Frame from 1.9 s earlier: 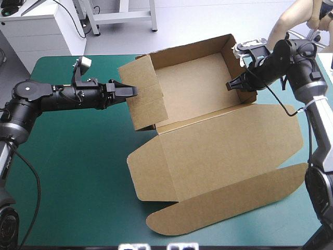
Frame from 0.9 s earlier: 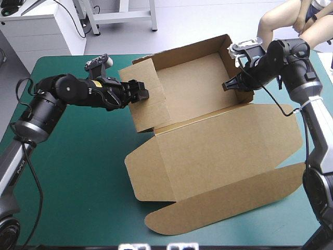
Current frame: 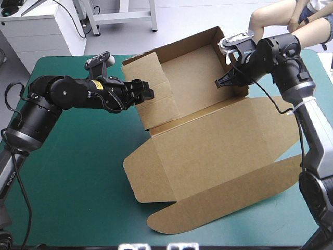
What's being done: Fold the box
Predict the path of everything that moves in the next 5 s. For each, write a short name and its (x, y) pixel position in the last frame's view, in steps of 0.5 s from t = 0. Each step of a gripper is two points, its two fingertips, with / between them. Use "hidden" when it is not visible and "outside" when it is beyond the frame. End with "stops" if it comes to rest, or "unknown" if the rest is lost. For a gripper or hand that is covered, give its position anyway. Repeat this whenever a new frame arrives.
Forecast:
brown cardboard box: (208, 133) (206, 133) (205, 133) (206, 129) (207, 123) (208, 118) (197, 122) (204, 125) (212, 126) (215, 126) (216, 125)
left gripper: (154, 94)/(148, 97) (151, 91)/(145, 95) (149, 89)/(143, 92) (128, 88)/(123, 91) (102, 88)/(98, 91) (77, 88)/(74, 90) (102, 96)/(99, 99) (131, 96)/(128, 99) (144, 97)/(141, 99) (147, 96)/(145, 99) (149, 95)/(147, 97)
right gripper: (228, 80)/(233, 78) (228, 80)/(233, 78) (228, 80)/(233, 78) (233, 78)/(237, 76) (239, 75)/(243, 73) (245, 72)/(249, 71) (233, 73)/(237, 72) (231, 74)/(236, 73) (235, 75)/(239, 74) (239, 76)/(243, 75) (240, 77)/(245, 75)

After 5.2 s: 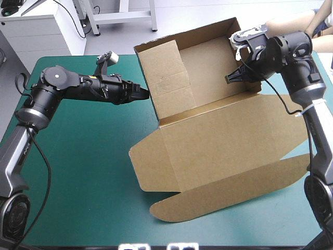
brown cardboard box: (216, 125) (217, 126) (215, 126) (211, 128) (208, 130) (201, 128) (199, 120) (186, 129) (184, 151) (185, 156) (184, 157)
left gripper: (150, 94)/(147, 96) (155, 93)/(151, 96) (161, 90)/(154, 95) (159, 94)/(152, 98) (158, 97)/(151, 100) (152, 103)/(144, 105) (140, 100)/(136, 100) (134, 96)/(131, 96) (140, 107)/(137, 107) (143, 113)/(139, 113) (144, 116)/(138, 116)
right gripper: (240, 77)/(245, 75) (241, 77)/(245, 75) (239, 77)/(243, 76) (235, 78)/(239, 77) (231, 80)/(235, 78) (226, 80)/(230, 78) (227, 75)/(231, 73) (224, 89)/(228, 88) (222, 108)/(226, 108) (223, 115)/(227, 115) (221, 118)/(227, 118)

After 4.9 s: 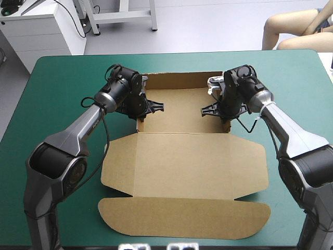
brown cardboard box: (184, 157) (185, 157) (185, 156) (185, 156) (185, 156) (185, 156) (197, 152) (267, 125) (281, 127) stops
left gripper: (143, 116)/(139, 116) (149, 117)/(134, 116) (146, 99)/(127, 98) (130, 75)/(107, 74) (96, 129)/(82, 117) (80, 193)/(70, 166) (67, 228)/(60, 190) (66, 231)/(58, 191) stops
right gripper: (222, 118)/(226, 118) (217, 121)/(231, 120) (213, 111)/(233, 109) (214, 93)/(235, 91) (216, 111)/(235, 109) (213, 120)/(231, 118) (221, 108)/(228, 107) (309, 95)/(313, 96) (316, 102)/(332, 105) (283, 95)/(305, 94) (245, 84)/(271, 77)

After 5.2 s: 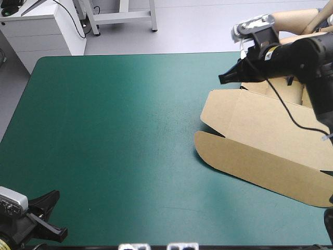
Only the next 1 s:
left gripper: (66, 231)/(58, 191) (74, 229)/(65, 193) (78, 231)/(71, 194)
right gripper: (228, 79)/(255, 69) (234, 142)/(250, 122) (248, 190)/(258, 161)

